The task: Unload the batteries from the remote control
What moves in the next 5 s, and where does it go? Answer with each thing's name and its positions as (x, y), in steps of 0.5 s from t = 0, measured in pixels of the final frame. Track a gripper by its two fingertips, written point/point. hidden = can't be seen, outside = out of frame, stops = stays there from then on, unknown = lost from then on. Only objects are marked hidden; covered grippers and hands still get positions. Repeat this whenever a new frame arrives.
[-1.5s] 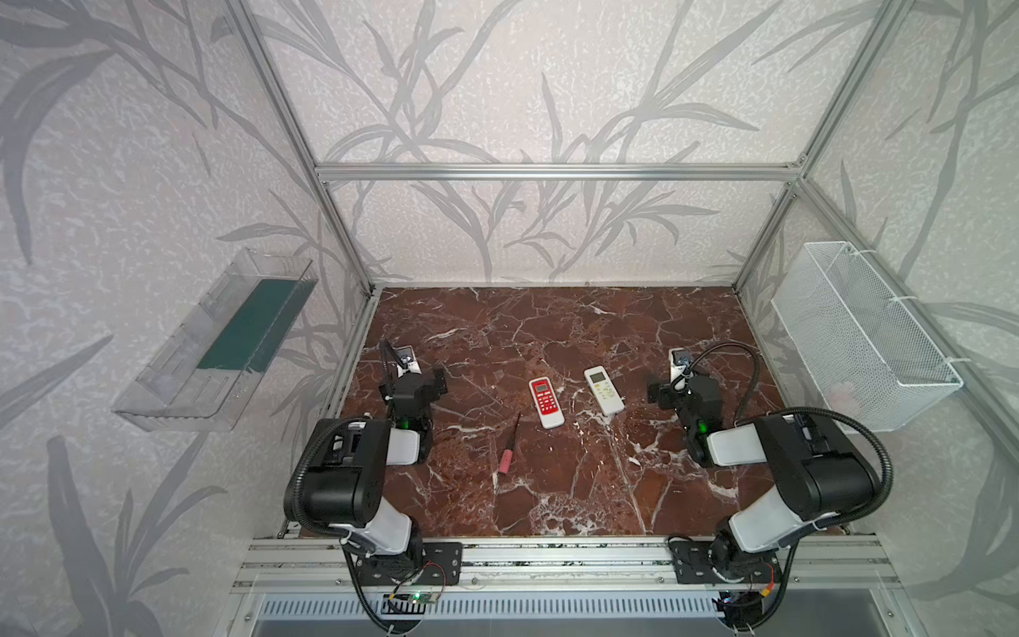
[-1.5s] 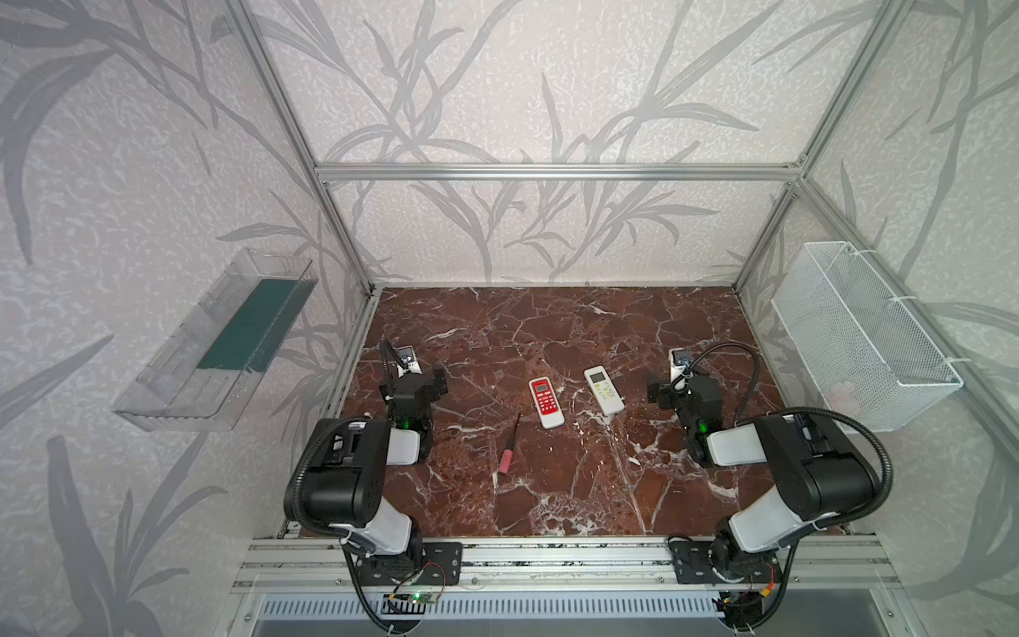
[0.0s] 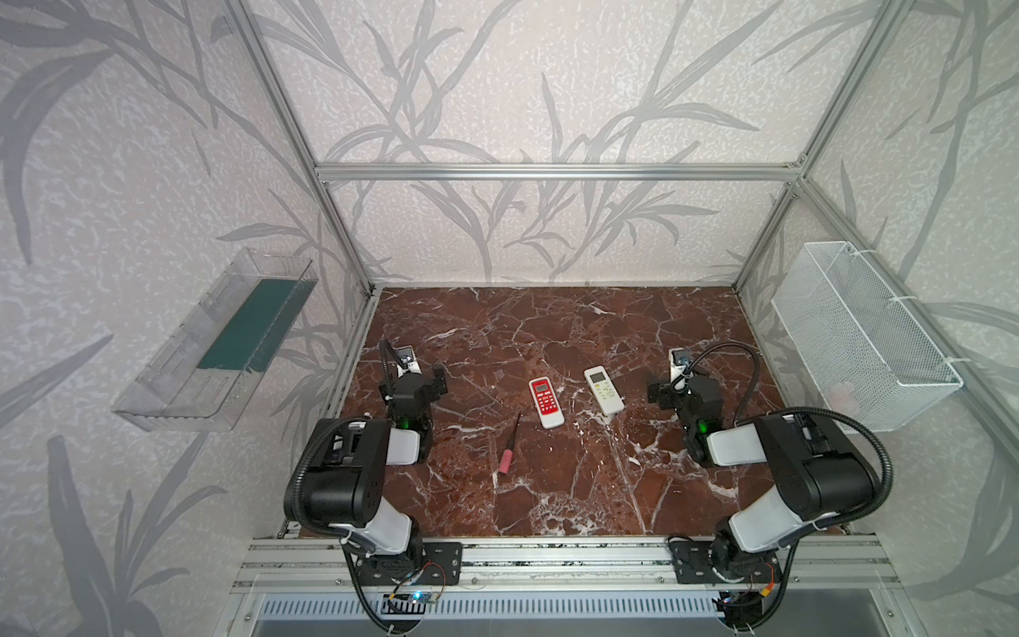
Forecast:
red-faced white remote control: (546, 401) (546, 401) (546, 401) (546, 401) (546, 401) (543, 404) (542, 400) (537, 379) (529, 371) (519, 371) (512, 371)
robot's left gripper: (394, 373)/(432, 365) (392, 371)/(431, 363) (385, 337)/(422, 328) (435, 365)/(463, 359) (447, 369)/(474, 364) (447, 371)/(473, 364) (472, 364)/(495, 362) (503, 358)/(520, 353) (517, 357)/(525, 353) (514, 354)/(517, 351) (500, 350)/(504, 346)
robot's right gripper: (650, 370)/(687, 365) (653, 371)/(691, 366) (600, 335)/(639, 323) (538, 405)/(567, 393) (531, 415)/(561, 402) (534, 418)/(553, 407) (543, 415)/(560, 404) (525, 393)/(543, 384) (518, 387)/(535, 376) (520, 384)/(545, 364) (510, 412)/(530, 381)

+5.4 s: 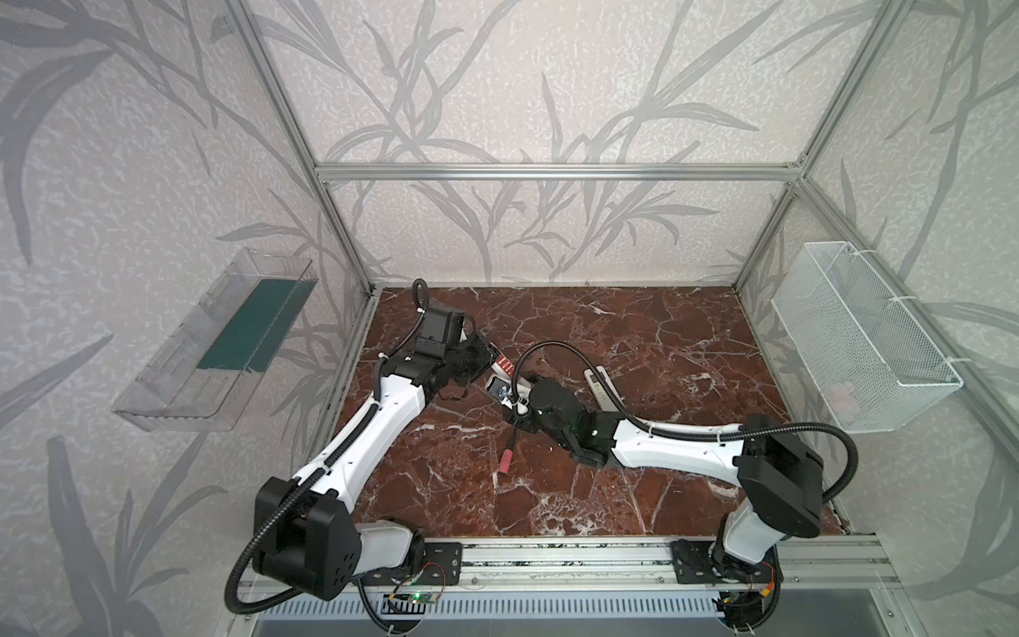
red-faced white remote control: (508, 371) (502, 374) (502, 371) (530, 344) (539, 333) (528, 338) (524, 341) (514, 341) stops
small white battery cover: hidden hidden hidden hidden (554, 354) (547, 360) (543, 360) (533, 354) stops
robot's left gripper: (495, 355)/(499, 352) (490, 357)/(493, 353) (489, 354)/(515, 331) (478, 317)/(498, 309) (503, 324)/(514, 341) (531, 329)/(533, 343) (535, 329)/(535, 332) (516, 326)/(518, 326) stops
robot's right gripper: (499, 396)/(514, 372) (498, 374)/(502, 368) (502, 368)/(506, 362) (540, 337)/(545, 333) (540, 341)/(543, 337) (533, 347)/(535, 343) (528, 350)/(536, 335) (556, 347)/(576, 343) (536, 345)/(551, 349) (530, 344)/(539, 348) (529, 345)/(538, 349)

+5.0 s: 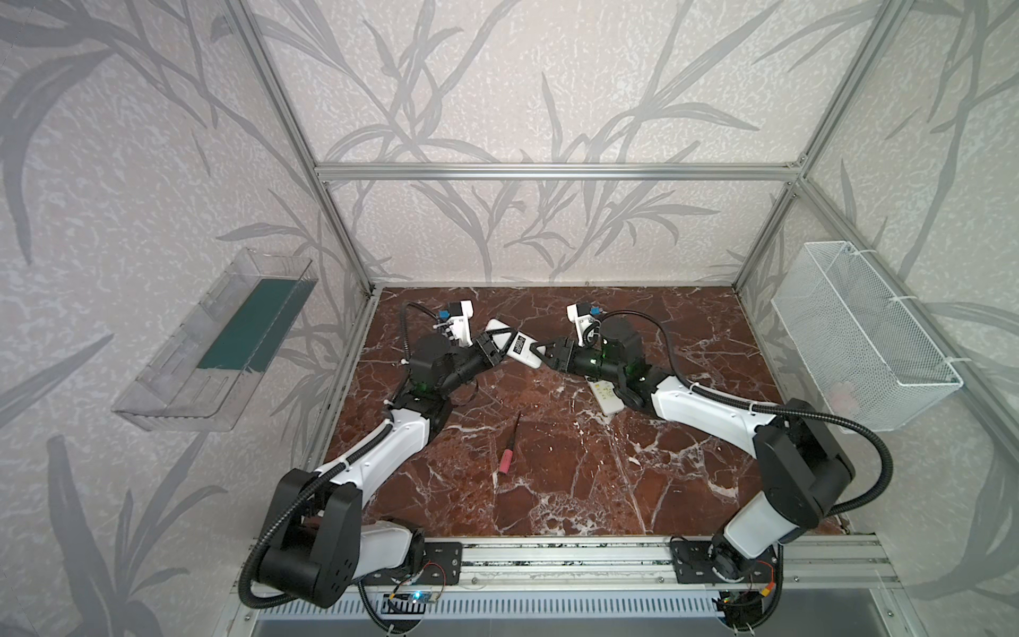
red-faced white remote control: (514, 342) (514, 346) (515, 348) (516, 349) (515, 348) (514, 347) (514, 347) (514, 347) (518, 351) (528, 371) (537, 378)
small white battery cover: (533, 355) (532, 358) (533, 359) (533, 360) (532, 359) (532, 358) (532, 358) (532, 359) (536, 364) (543, 383) (553, 398)
robot's left gripper: (514, 333)/(516, 332) (513, 335)/(515, 334) (514, 337)/(516, 336) (513, 338)/(516, 336) (513, 336)/(515, 335) (512, 338)/(515, 336) (509, 335)/(511, 333) (508, 335)/(511, 333) (513, 338)/(515, 336) (528, 363)/(530, 362) (538, 372)/(540, 371)
robot's right gripper: (529, 345)/(538, 349) (532, 349)/(538, 352) (528, 354)/(536, 358) (530, 355)/(536, 358) (527, 352)/(536, 357) (529, 355)/(538, 360) (523, 349)/(533, 356) (529, 348)/(534, 351) (527, 352)/(536, 358) (538, 379)/(547, 384) (547, 389)/(557, 393)

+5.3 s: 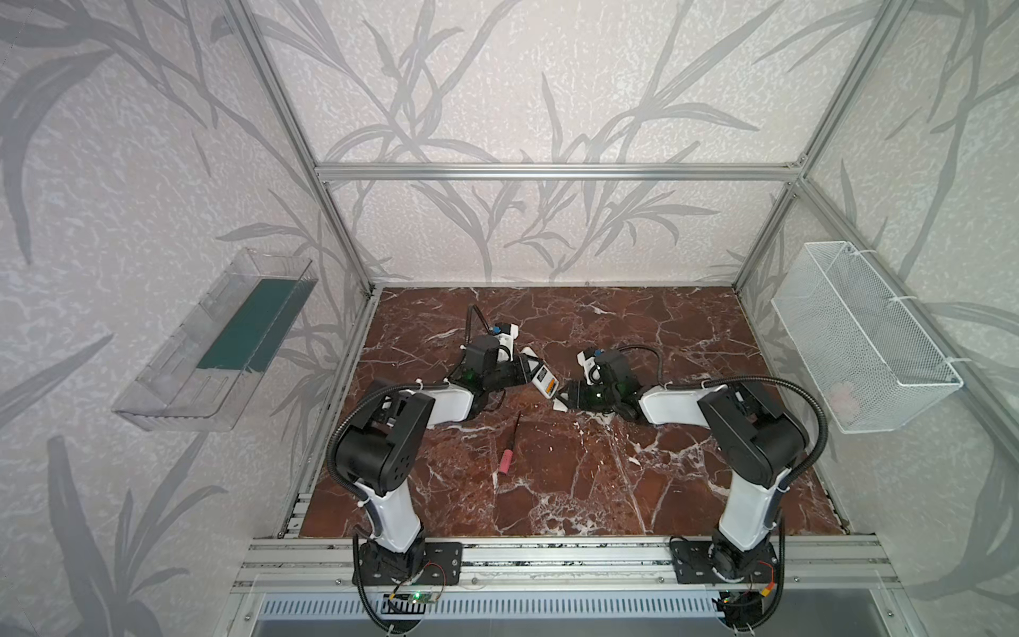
red-faced white remote control: (540, 374) (537, 374) (545, 410) (550, 423) (554, 425) (552, 425) (549, 425) (544, 425) (537, 425) stops
red-handled screwdriver: (509, 444) (509, 444) (509, 444) (509, 444) (509, 444) (509, 444) (509, 444) (508, 443) (506, 416) (511, 390) (519, 398)
robot's left gripper: (540, 363)/(543, 363) (538, 363)/(542, 362) (549, 400)/(551, 399) (552, 416)/(558, 414) (542, 404)/(555, 402) (502, 402)/(520, 404) (492, 461)/(513, 465) (501, 457)/(509, 458) (498, 436)/(503, 437) (505, 394)/(510, 395) (515, 416)/(520, 417)
robot's right gripper: (555, 393)/(568, 395) (564, 391)/(578, 391) (563, 403)/(577, 401) (562, 413)/(575, 410) (568, 419)/(582, 416) (574, 427)/(587, 424) (559, 434)/(571, 430) (554, 429)/(566, 424) (542, 419)/(554, 414) (549, 408)/(561, 391) (529, 415)/(536, 388)

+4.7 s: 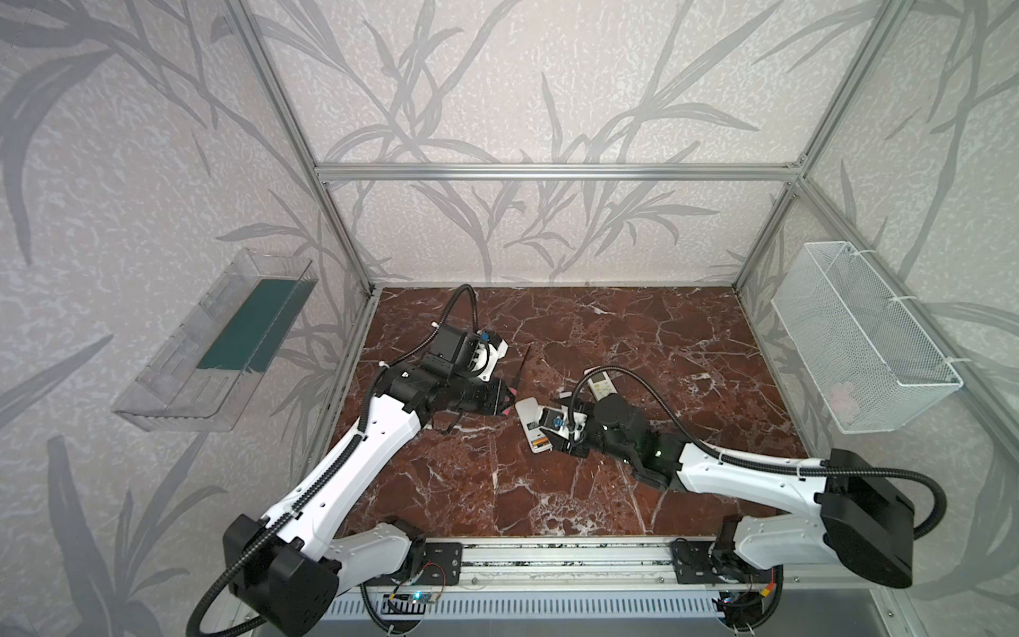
red-handled screwdriver: (514, 384) (522, 408) (527, 412) hidden (572, 346) (572, 349) (573, 347) (570, 345) (577, 355) (584, 365) (577, 369)
robot's left gripper: (510, 399)/(515, 400) (517, 419)/(522, 420) (513, 417)/(529, 415) (495, 361)/(516, 371) (533, 370)/(548, 388) (563, 363)/(571, 375) (571, 368)/(571, 369) (571, 367)/(571, 368) (571, 373)/(572, 377) (545, 386)/(555, 403) (557, 381)/(574, 399)
robot's right gripper: (540, 424)/(549, 398) (518, 423)/(521, 398) (513, 411)/(515, 403) (537, 374)/(542, 367) (560, 336)/(566, 332) (558, 345)/(564, 342) (564, 342)/(580, 334) (565, 347)/(569, 330) (557, 339)/(557, 336) (567, 353)/(572, 349) (562, 357)/(568, 354)

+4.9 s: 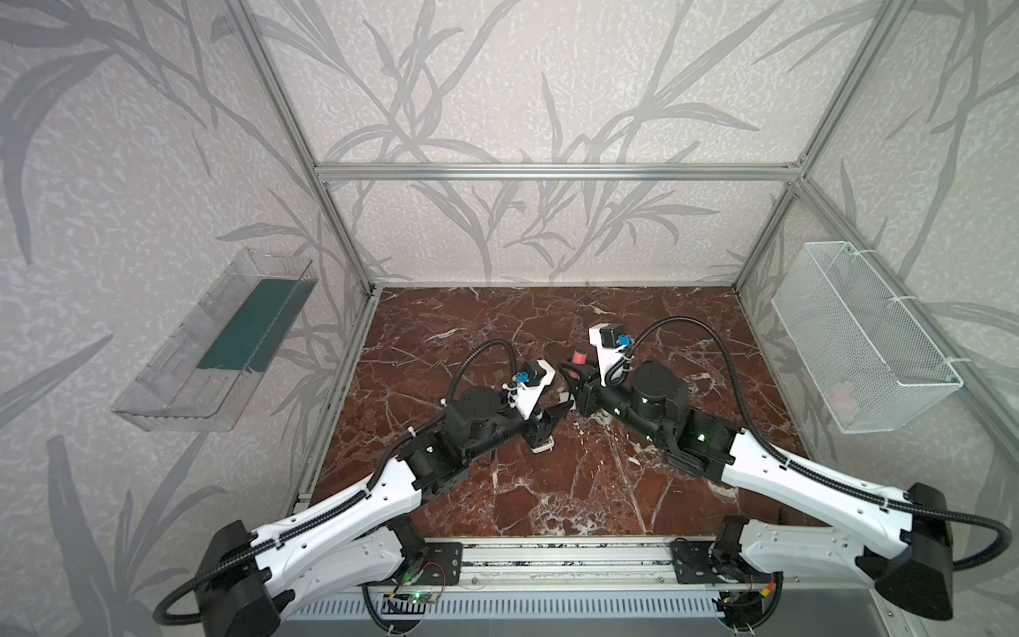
robot's left gripper: (555, 383)/(571, 401) (569, 385)/(579, 396) (577, 395)/(577, 395) (574, 400)/(574, 400) (561, 386)/(572, 404) (512, 428)/(529, 429) (517, 439)/(532, 436) (519, 440)/(533, 437) (526, 437)/(537, 433) stops
robot's right gripper: (558, 360)/(565, 357) (565, 352)/(572, 350) (574, 347)/(591, 337) (556, 370)/(567, 358) (567, 365)/(571, 361) (555, 400)/(561, 396) (539, 405)/(545, 401) stops

